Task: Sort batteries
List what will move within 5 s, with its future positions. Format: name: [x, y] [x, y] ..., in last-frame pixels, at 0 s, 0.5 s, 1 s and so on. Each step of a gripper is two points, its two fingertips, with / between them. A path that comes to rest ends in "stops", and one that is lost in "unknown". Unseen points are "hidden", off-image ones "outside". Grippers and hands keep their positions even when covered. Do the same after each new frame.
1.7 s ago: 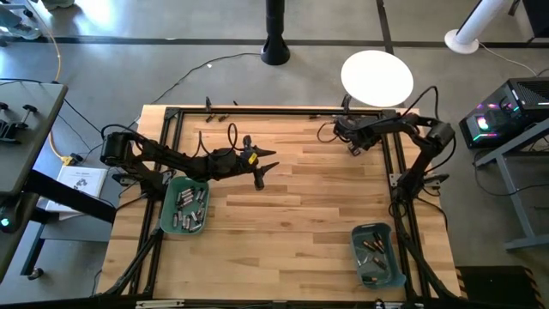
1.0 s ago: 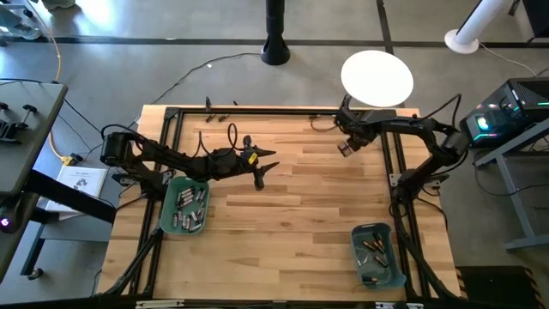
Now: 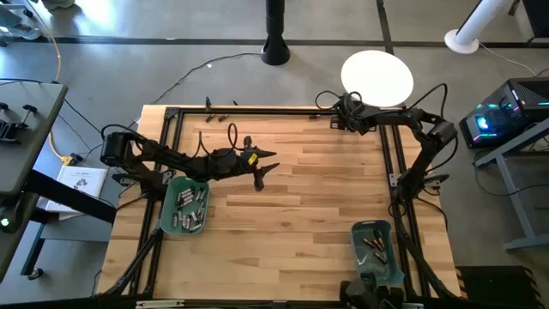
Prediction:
robot's left gripper: [277, 154]/[280, 164] [278, 157]/[280, 167] [278, 159]/[280, 168] [278, 157]/[280, 166] [277, 151]/[280, 160] [276, 148]/[279, 157] [276, 148]/[279, 157] [276, 148]/[279, 157] [276, 148]/[279, 157] [276, 148]/[279, 157] [274, 143]/[278, 152]
robot's right gripper: [345, 124]/[355, 125] [348, 125]/[353, 126] [348, 133]/[349, 133] [353, 168]/[354, 167] [372, 243]/[373, 242] [376, 254]/[377, 254] [368, 252]/[369, 251] [369, 252]/[370, 251] [371, 253]/[375, 249] [364, 228]/[372, 219] [346, 182]/[353, 168]

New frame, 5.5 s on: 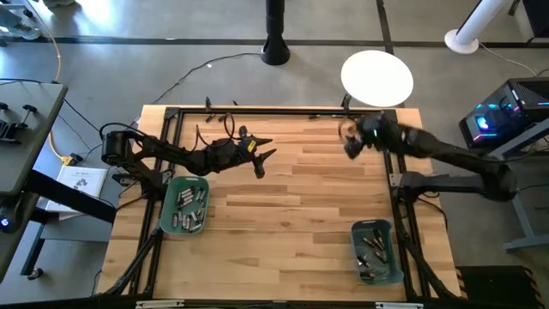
robot's left gripper: [273, 141]/[277, 149] [273, 141]/[277, 150] [274, 142]/[277, 151] [274, 143]/[277, 151] [274, 143]/[277, 151] [274, 142]/[277, 151] [274, 143]/[277, 151] [274, 143]/[277, 151] [281, 142]/[284, 151] [276, 128]/[280, 135] [213, 123]/[223, 128]
robot's right gripper: [346, 137]/[356, 128] [351, 126]/[360, 117] [364, 131]/[370, 121] [362, 130]/[368, 120] [365, 131]/[367, 126] [365, 130]/[369, 125] [361, 134]/[364, 129] [359, 133]/[361, 130] [347, 132]/[349, 129] [333, 165]/[335, 162] [316, 156]/[318, 153]

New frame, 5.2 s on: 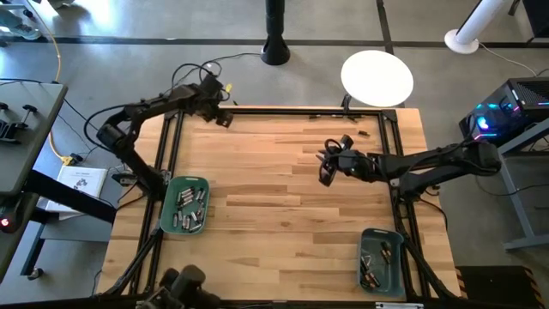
black and copper battery: hidden hidden hidden hidden hidden [289, 158] [304, 169] [327, 186] hidden hidden hidden
robot's left gripper: [213, 117]/[223, 121] [216, 118]/[222, 122] [223, 121]/[224, 123] [271, 138]/[271, 139] [291, 159]/[291, 160] [291, 158]/[291, 160] [291, 154]/[291, 163] [289, 153]/[289, 164] stops
robot's right gripper: [316, 155]/[318, 151] [316, 153]/[318, 150] [315, 156]/[317, 152] [306, 167]/[308, 163] [293, 165]/[294, 151] [284, 163]/[284, 154] [291, 155]/[291, 153] [346, 238]/[346, 237] [378, 271]/[380, 270] [373, 258]/[374, 257] [373, 261]/[379, 256]

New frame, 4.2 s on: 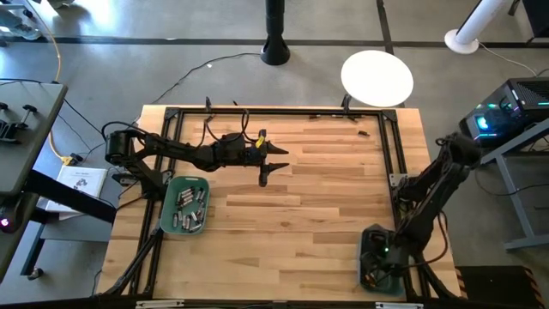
black and copper battery: [210, 118] [210, 118] [210, 118] [210, 118] hidden hidden hidden hidden hidden hidden [299, 149]
robot's left gripper: [289, 154]/[289, 164] [289, 151]/[290, 161] [288, 147]/[290, 158] [263, 123]/[269, 130] [213, 115]/[221, 119] [206, 121]/[215, 125] [207, 120]/[214, 124] [209, 115]/[214, 122] [208, 120]/[211, 125] [234, 129]/[235, 130] [292, 137]/[292, 138]
robot's right gripper: [374, 262]/[376, 261] [373, 258]/[375, 256] [378, 263]/[385, 257] [359, 196]/[364, 188] [331, 171]/[336, 164] [315, 152]/[319, 144] [315, 151]/[319, 144] [315, 147]/[320, 139] [315, 148]/[319, 141] [312, 156]/[315, 149] [298, 157]/[303, 147]

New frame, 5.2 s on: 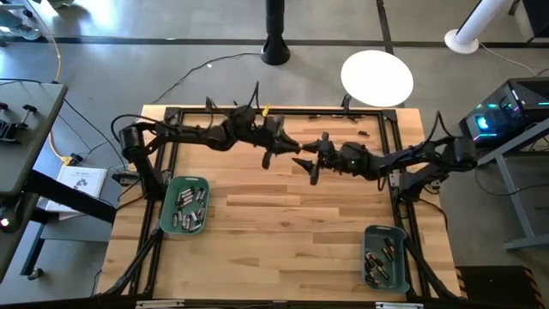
robot's left gripper: [300, 146]/[300, 148] [302, 150]/[302, 152] [303, 146]/[302, 149] [297, 143]/[296, 151] [300, 150]/[299, 159] [300, 154]/[299, 163] [300, 157]/[300, 166] [300, 159]/[299, 168] [300, 159]/[299, 168] [298, 151]/[297, 161] [285, 139]/[287, 148]
robot's right gripper: [292, 158]/[296, 147] [293, 161]/[295, 153] [297, 153]/[298, 152] [336, 190]/[336, 188] [375, 255]/[376, 254] [381, 269]/[382, 267] [385, 270]/[386, 269] [382, 269]/[383, 267] [383, 269]/[385, 263] [391, 257]/[395, 249] [345, 185]/[350, 177]

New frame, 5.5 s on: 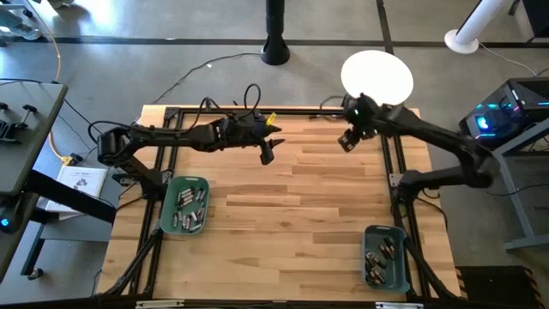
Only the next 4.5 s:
robot's left gripper: [282, 131]/[285, 140] [280, 131]/[283, 140] [280, 132]/[283, 142] [279, 140]/[282, 149] [282, 155]/[284, 164] [281, 167]/[284, 177] [281, 167]/[284, 177] [281, 167]/[284, 177] [286, 150]/[291, 159] [297, 116]/[300, 122]
robot's right gripper: [345, 137]/[351, 132] [354, 139]/[364, 131] [356, 136]/[363, 129] [366, 123]/[370, 118] [358, 126]/[358, 125] [360, 137]/[360, 137] [365, 134]/[365, 134] [361, 138]/[361, 138] [348, 153]/[348, 153] [340, 175]/[340, 175]

